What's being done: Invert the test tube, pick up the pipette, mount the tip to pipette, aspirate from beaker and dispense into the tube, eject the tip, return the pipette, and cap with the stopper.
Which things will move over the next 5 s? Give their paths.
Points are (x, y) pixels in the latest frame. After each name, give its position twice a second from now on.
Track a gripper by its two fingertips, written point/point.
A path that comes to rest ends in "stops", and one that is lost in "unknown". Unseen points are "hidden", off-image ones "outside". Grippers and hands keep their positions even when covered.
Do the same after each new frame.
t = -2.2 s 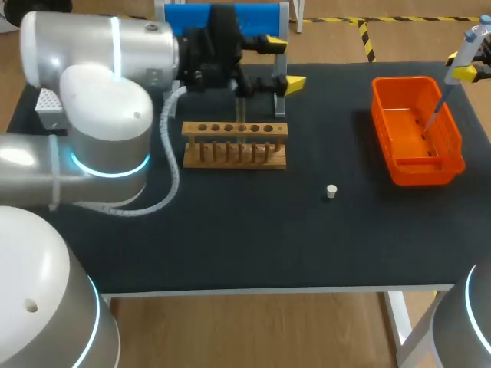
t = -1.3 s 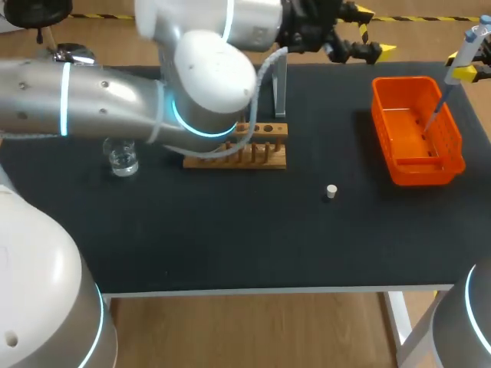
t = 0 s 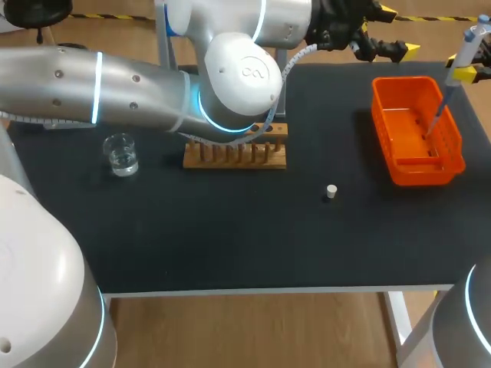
robot's left gripper: (398, 17)/(418, 47) (398, 17)/(417, 47) (398, 17)/(418, 47) (411, 12)/(431, 40) (440, 12)/(451, 26) (460, 12)/(460, 12) (473, 15)/(473, 15) (477, 19)/(477, 19) (480, 20)/(480, 20) (480, 23)/(480, 23) (478, 25)/(478, 25)

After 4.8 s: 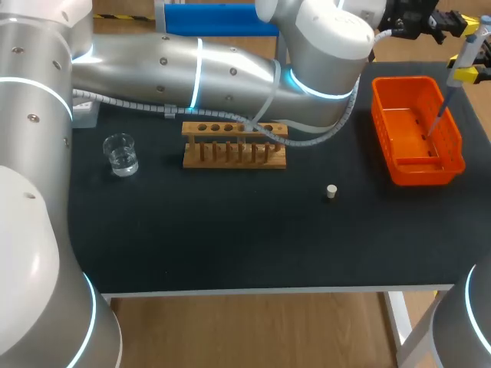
clear pipette tip: (433, 127) (433, 128) (433, 130) (420, 135) (399, 143) (394, 144) stops
robot's left gripper: (479, 24)/(479, 24) (478, 27)/(478, 27) (477, 31)/(477, 31) (477, 33)/(477, 33) (475, 36)/(475, 36) (476, 27)/(476, 28) (476, 5)/(486, 25) (448, 3)/(458, 30) (402, 22)/(411, 49) (352, 51)/(364, 79) (316, 70)/(328, 98)

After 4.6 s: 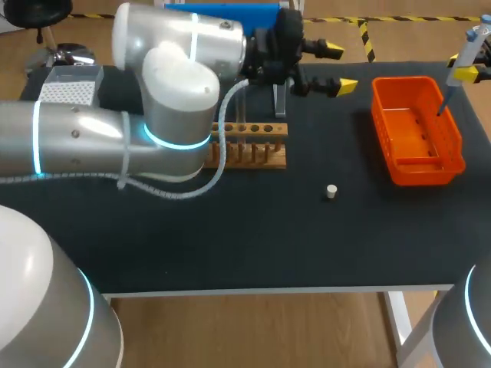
grey and blue pipette: (464, 61) (464, 61) (464, 61) (464, 61) (464, 61) (452, 65) (431, 71) (390, 83) (335, 101) (308, 105) (292, 105)
robot's left gripper: (344, 55)/(356, 83) (311, 73)/(323, 102) (290, 77)/(302, 106) (285, 79)/(297, 109) stops
robot's right gripper: (451, 72)/(447, 64) (451, 72)/(447, 64) (451, 72)/(447, 64) (451, 72)/(447, 64) (451, 72)/(447, 64) (451, 72)/(447, 64) (431, 79)/(426, 72) (363, 96)/(358, 88) (320, 115)/(316, 107) (292, 118)/(288, 109) (278, 117)/(275, 108)

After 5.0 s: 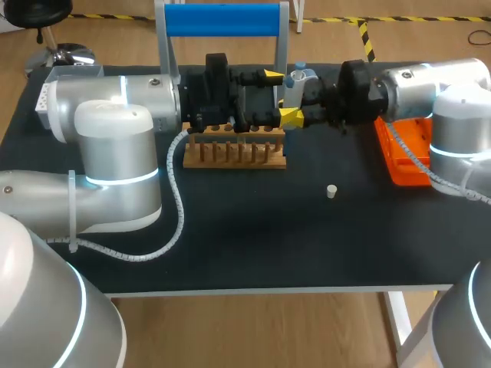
robot's left gripper: (285, 80)/(298, 109) (286, 81)/(297, 107) (289, 89)/(292, 97) stops
robot's right gripper: (278, 117)/(275, 108) (272, 116)/(269, 107) (270, 116)/(267, 108) (274, 122)/(267, 100) (309, 112)/(301, 83) (300, 73)/(302, 48) (274, 50)/(281, 27) (263, 44)/(272, 21) (253, 43)/(262, 20) stops

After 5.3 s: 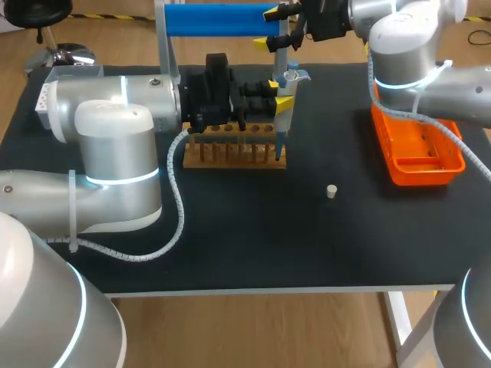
grey and blue pipette: (285, 107) (285, 107) (264, 102) (215, 91) (189, 75) (181, 65) (177, 54) (177, 44) (179, 37) (181, 33) (184, 29)
robot's left gripper: (290, 90)/(293, 98) (290, 90)/(293, 98) (269, 84)/(273, 92) (212, 74)/(219, 80) (189, 58)/(196, 63) (178, 47)/(186, 51) (173, 36)/(182, 39) (175, 25)/(184, 27) (177, 20)/(186, 21) (180, 13)/(189, 15) (183, 13)/(192, 14)

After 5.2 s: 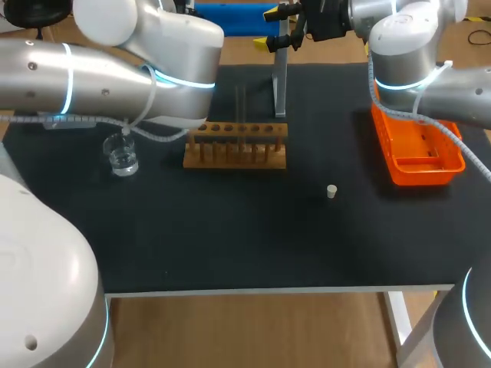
robot's left gripper: (183, 15)/(192, 16) (182, 19)/(191, 20) (177, 20)/(198, 22) (176, 14)/(211, 18) (183, 13)/(217, 23) (197, 31)/(224, 52) (206, 53)/(221, 77) (224, 68)/(233, 92) (237, 74)/(244, 98) (246, 80)/(253, 104) (250, 87)/(256, 111)

